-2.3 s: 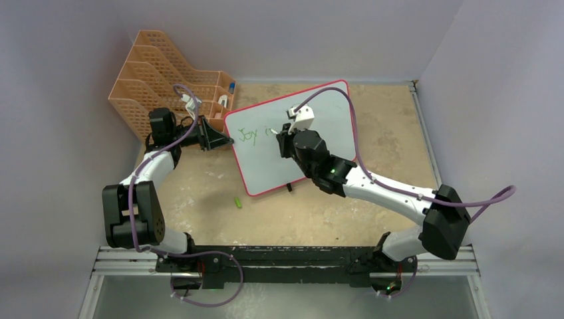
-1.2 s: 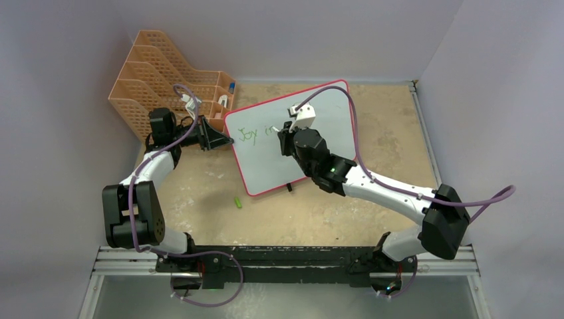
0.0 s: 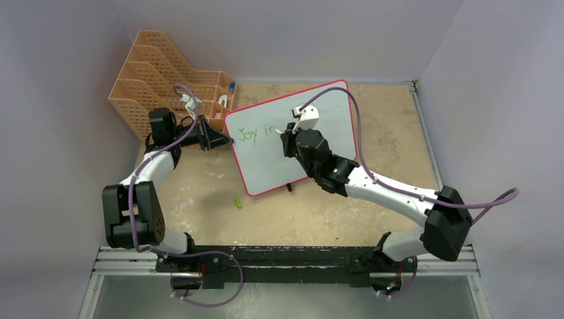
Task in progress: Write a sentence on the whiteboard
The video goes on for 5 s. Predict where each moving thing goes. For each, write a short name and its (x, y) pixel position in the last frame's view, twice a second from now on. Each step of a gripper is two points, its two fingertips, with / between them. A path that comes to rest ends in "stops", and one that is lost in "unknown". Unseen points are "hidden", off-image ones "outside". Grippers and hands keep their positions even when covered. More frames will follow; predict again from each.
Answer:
white marker pen with green ink: (286, 136) (288, 138) (292, 135) (296, 129) stops
robot's right gripper: (284, 133)/(285, 133) (285, 136)/(287, 136) (288, 133)/(289, 132) (295, 126)/(296, 126) (296, 122)/(297, 122) (295, 125)/(296, 124) stops

